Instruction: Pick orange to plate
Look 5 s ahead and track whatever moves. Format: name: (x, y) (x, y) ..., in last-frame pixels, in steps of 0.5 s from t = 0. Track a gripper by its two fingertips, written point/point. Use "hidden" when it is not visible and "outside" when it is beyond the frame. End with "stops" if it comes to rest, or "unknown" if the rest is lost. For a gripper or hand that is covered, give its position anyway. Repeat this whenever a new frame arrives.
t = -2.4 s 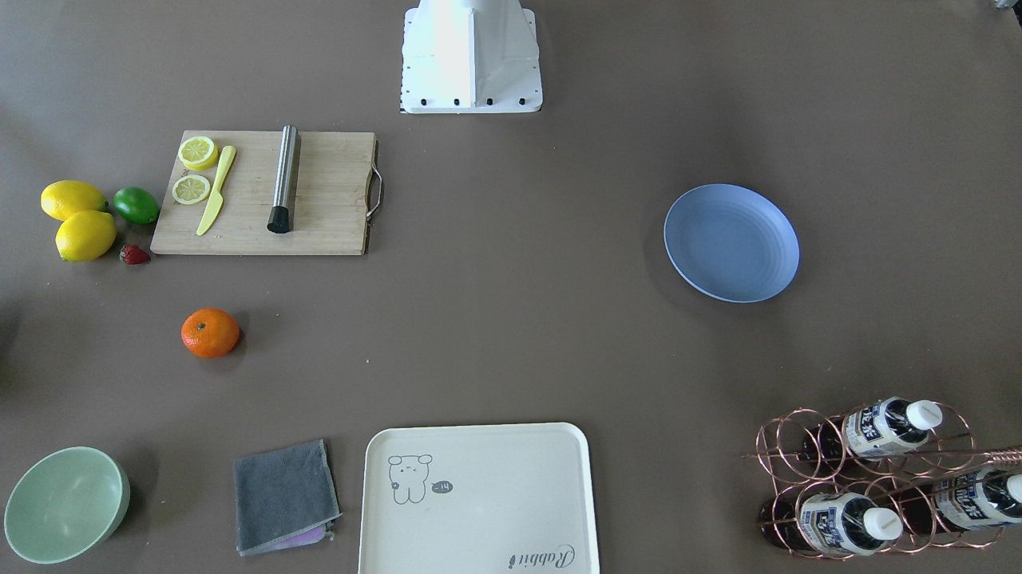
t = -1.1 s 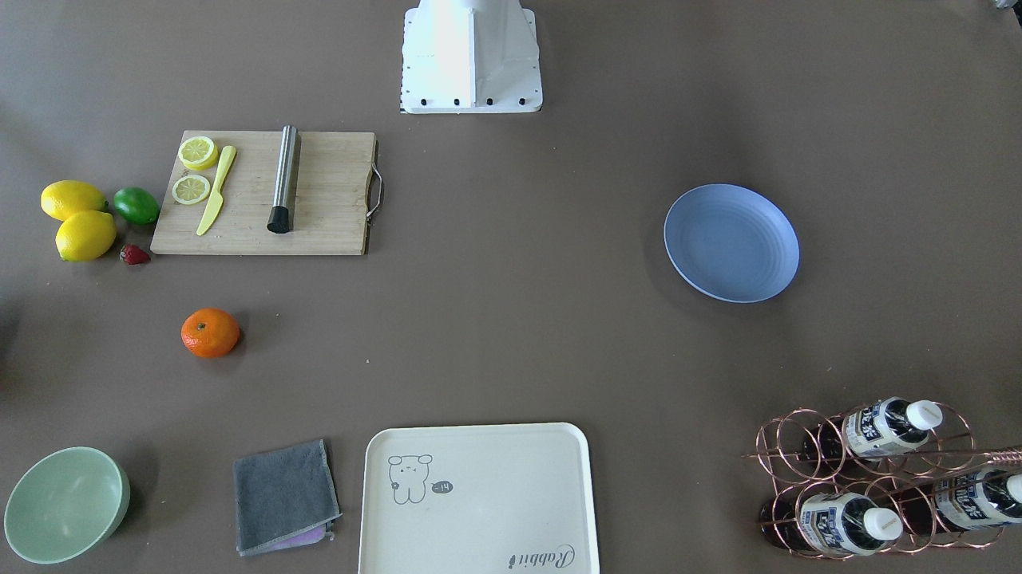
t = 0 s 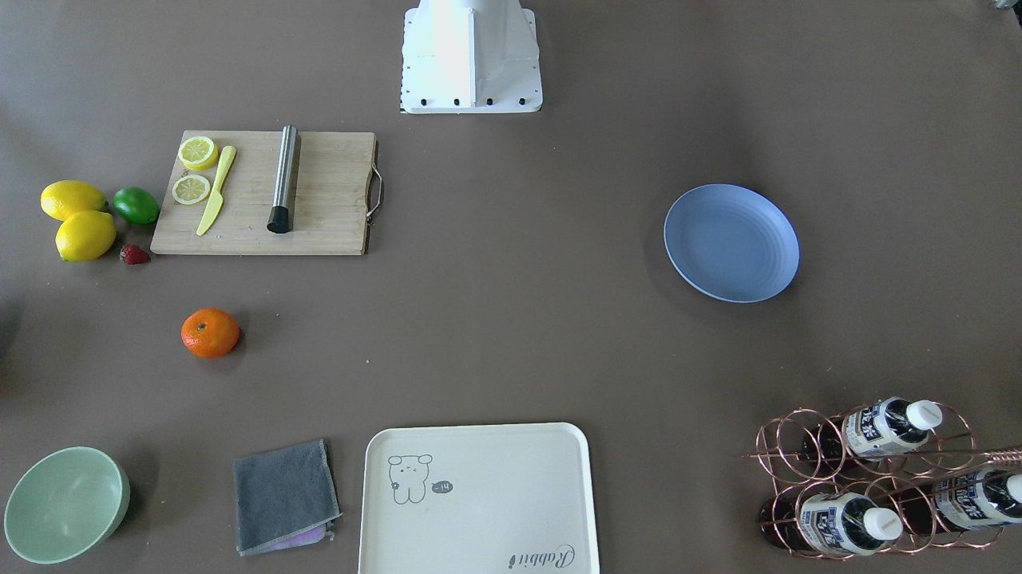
blue plate: (731, 242) (731, 242) (731, 242) (731, 242) (731, 242) (731, 242) (729, 244) (721, 249) (692, 255) (610, 266) (529, 277)
robot's left gripper: outside outside (980, 268)/(925, 250) (867, 272)/(821, 256) (833, 263)/(792, 245) (814, 259)/(780, 243) (803, 256)/(775, 242) (790, 250)/(788, 250) (761, 273)/(760, 273) (651, 290)/(649, 289) (561, 283)/(559, 283)

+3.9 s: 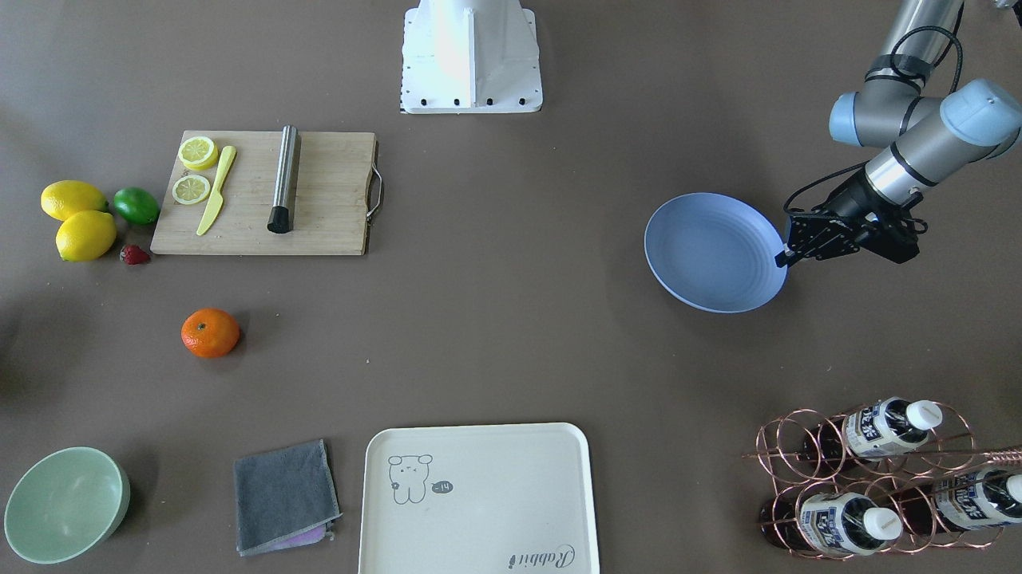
blue plate: (715, 252) (634, 263) (552, 274) (482, 284) (480, 288) stops
orange: (209, 332) (209, 332) (209, 332) (209, 332) (209, 332) (209, 332) (209, 332) (209, 332) (216, 334) (229, 337) (262, 334)
robot's left gripper: (780, 264)/(779, 263) (690, 290)/(688, 290) (577, 281)/(575, 281) (554, 288)/(550, 287) (650, 289)/(603, 278) (840, 281)/(784, 261) outside/(997, 220) outside stops
robot's right gripper: outside outside outside outside (2, 292)/outside (167, 336)/(101, 340) (222, 339)/(159, 344) (236, 334)/(175, 340) (246, 331)/(187, 337) (244, 337)/(195, 341) (326, 334)/(280, 331)

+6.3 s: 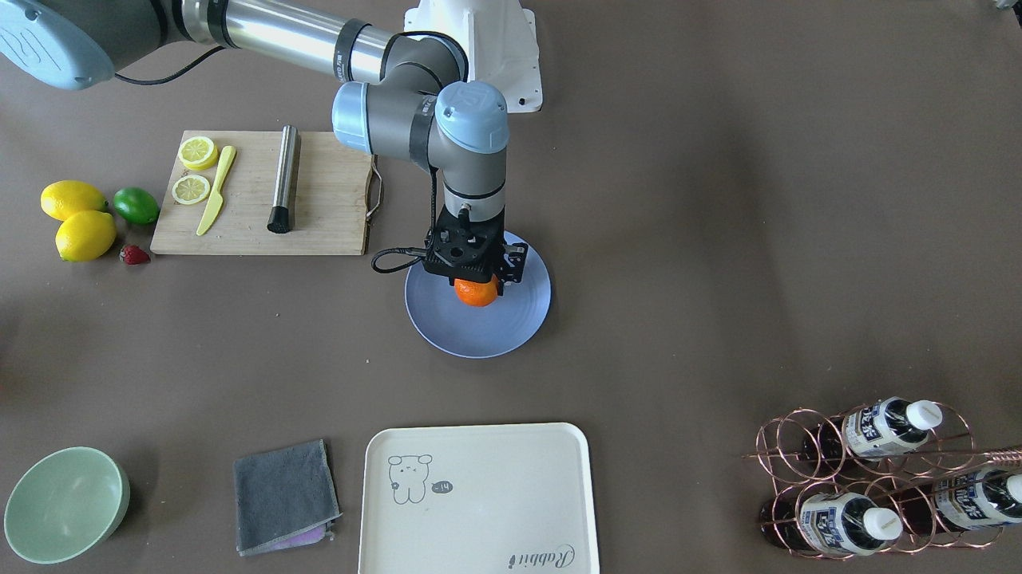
robot's right gripper: (497, 292)/(454, 283) (498, 292)/(450, 284) (456, 328)/(395, 321) (235, 365)/(160, 370) outside outside outside outside outside stops

